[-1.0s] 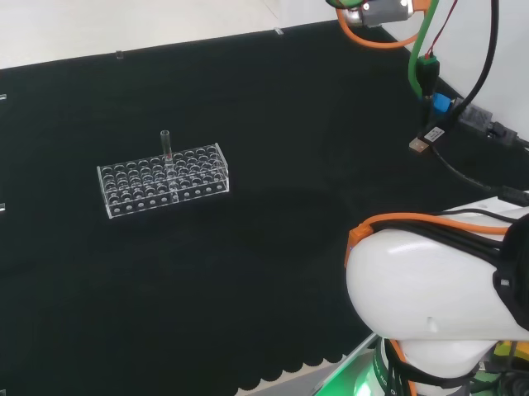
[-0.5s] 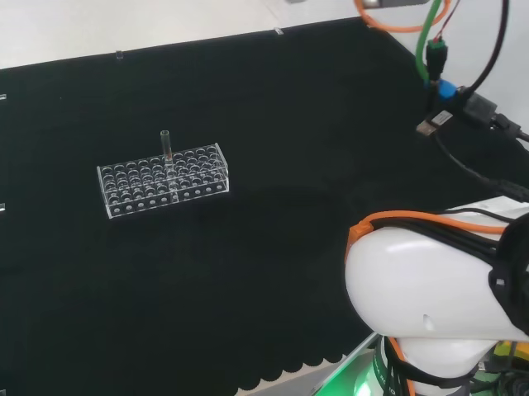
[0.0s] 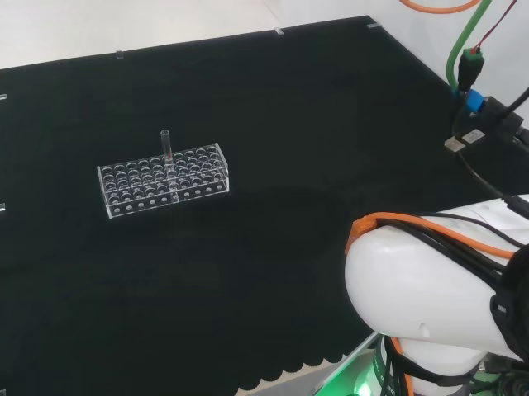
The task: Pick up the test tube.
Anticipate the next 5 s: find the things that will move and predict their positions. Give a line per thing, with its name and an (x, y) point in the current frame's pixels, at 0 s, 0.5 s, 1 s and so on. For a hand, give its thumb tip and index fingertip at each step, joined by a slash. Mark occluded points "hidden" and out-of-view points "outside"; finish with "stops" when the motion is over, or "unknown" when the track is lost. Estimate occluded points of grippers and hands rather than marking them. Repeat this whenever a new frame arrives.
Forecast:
robot hand: outside outside outside (217, 40)/(228, 8) (193, 68)/(204, 27) (171, 93)/(181, 47) (156, 105)/(165, 62) (146, 115)/(155, 73) (147, 127)/(154, 89) (155, 139)/(162, 102) (160, 148)/(166, 113)

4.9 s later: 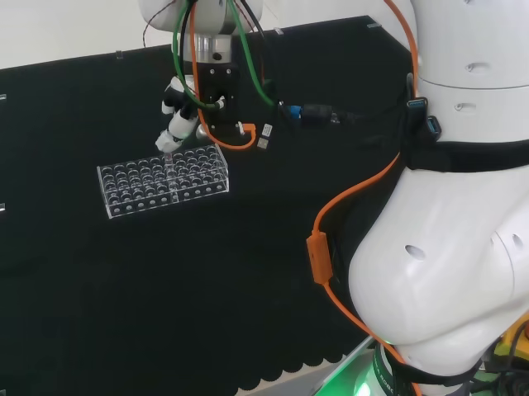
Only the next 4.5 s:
clear glass test tube: (169, 166) (169, 166) (169, 166) (169, 166) (169, 166) (169, 164) (169, 161) (167, 150) (164, 137) (161, 128)
robot hand: (160, 147)/(167, 111) (158, 154)/(163, 121) (156, 158)/(160, 128) (157, 153)/(159, 132) (161, 152)/(158, 134) (162, 151)/(156, 133) (161, 150)/(156, 131) (162, 144)/(155, 125) (160, 134)/(152, 115) (159, 128)/(150, 108)

